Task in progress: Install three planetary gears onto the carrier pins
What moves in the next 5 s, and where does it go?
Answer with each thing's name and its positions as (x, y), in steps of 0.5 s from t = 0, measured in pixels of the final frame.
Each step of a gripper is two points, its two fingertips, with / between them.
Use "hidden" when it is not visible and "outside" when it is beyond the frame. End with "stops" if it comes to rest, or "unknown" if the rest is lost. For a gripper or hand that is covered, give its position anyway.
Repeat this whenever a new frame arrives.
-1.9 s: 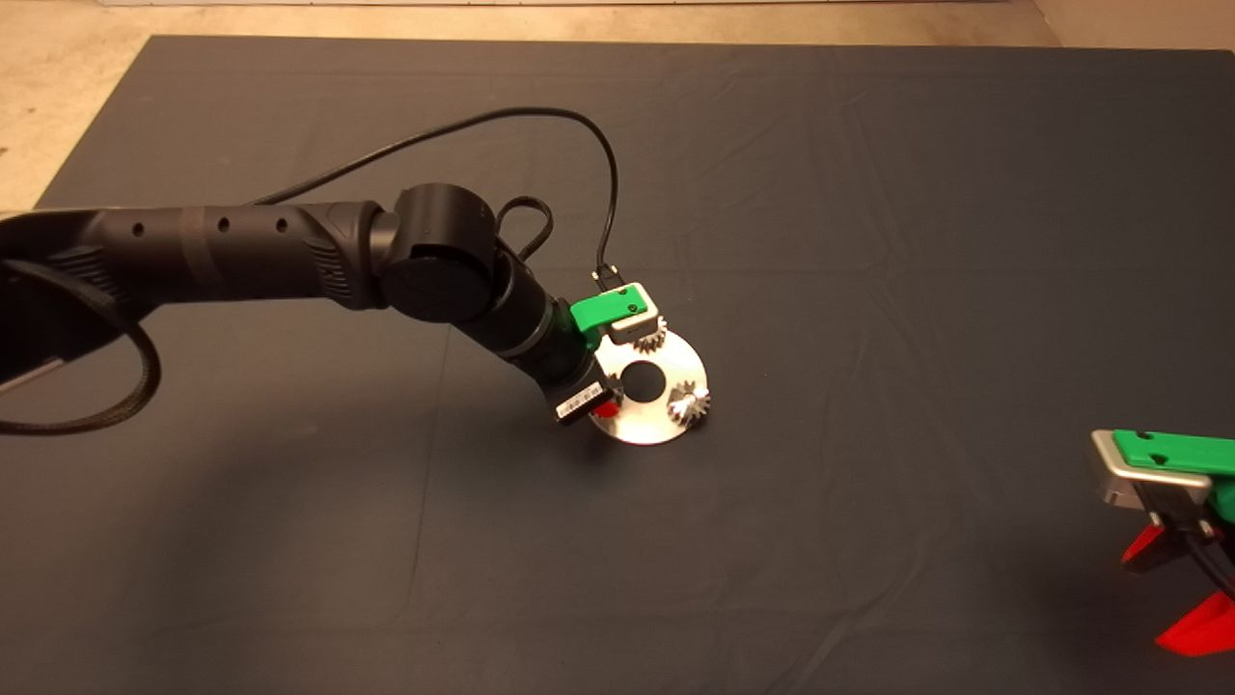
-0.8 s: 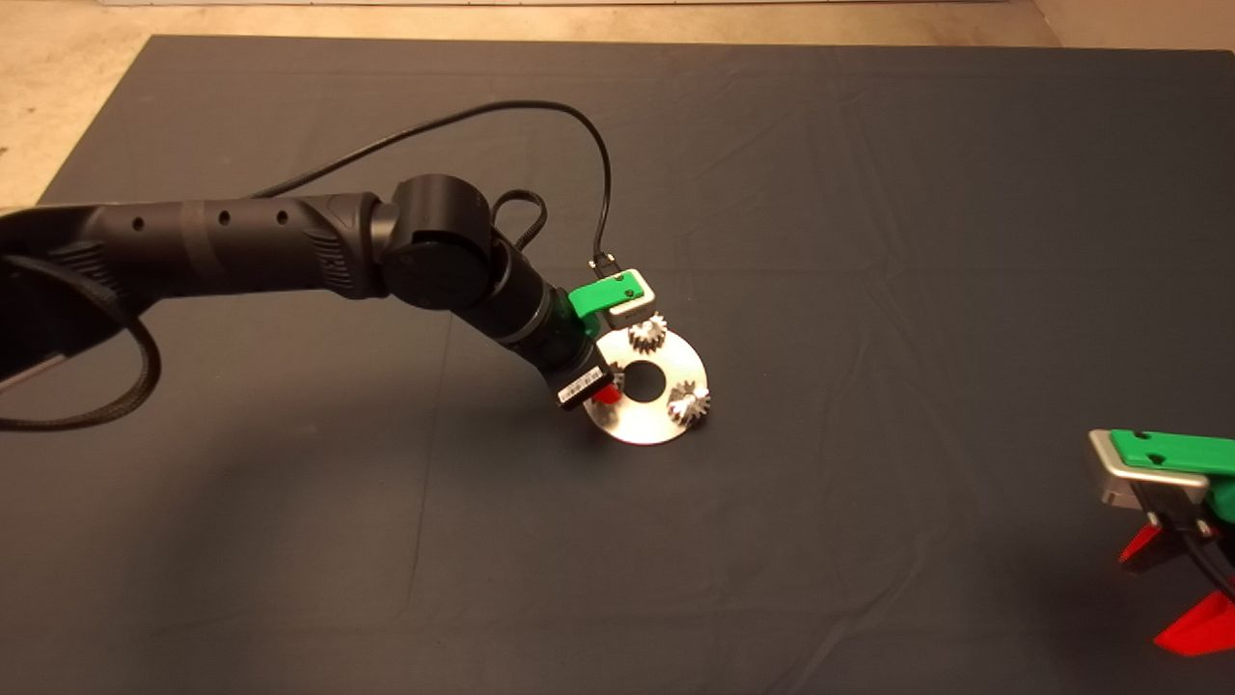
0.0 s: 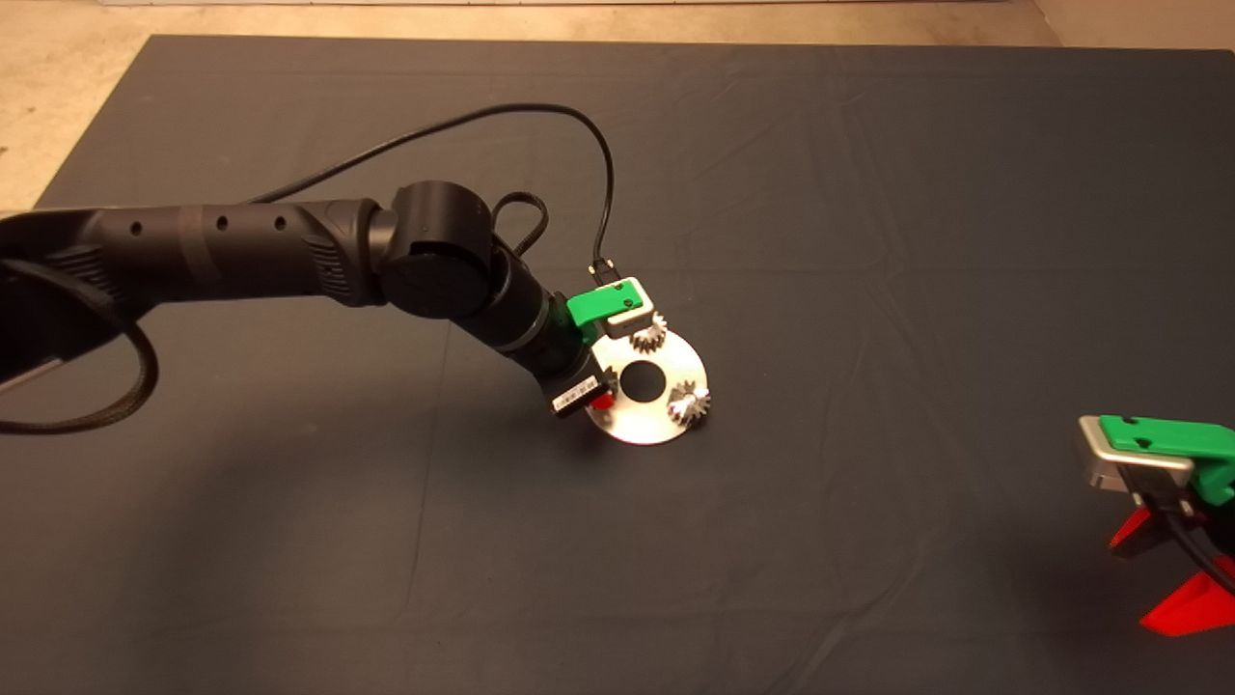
robot's left gripper: (592, 375)/(603, 396) (587, 379)/(597, 399) (587, 379)/(598, 400) (588, 379)/(598, 400) (592, 385)/(603, 406) (601, 389)/(612, 410) (601, 390)/(612, 411) (601, 395)/(617, 425) (600, 395)/(619, 431) (569, 377)/(587, 413) (529, 339)/(548, 381)

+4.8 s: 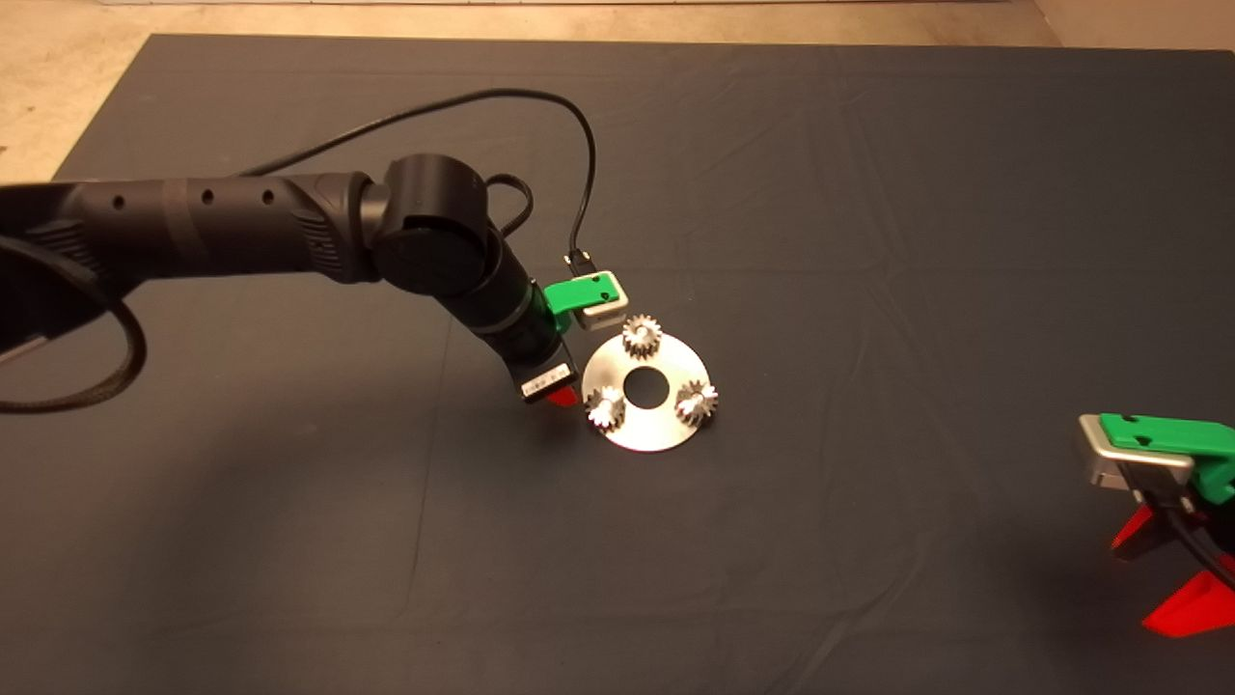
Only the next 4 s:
robot's left gripper: (552, 356)/(572, 397) (484, 367)/(503, 409) (469, 442)/(495, 495) (412, 550)/(445, 618) (407, 562)/(447, 627) (470, 543)/(516, 598) (494, 565)/(543, 617) (522, 599)/(573, 654) (537, 667)/outside
robot's right gripper: (1161, 623)/(1130, 563) (1159, 627)/(1127, 565) outside/(1131, 633) outside/(1079, 633) outside/(926, 684) outside/(899, 690) (844, 636)/(855, 574) (867, 625)/(878, 563) (880, 675)/(891, 614)

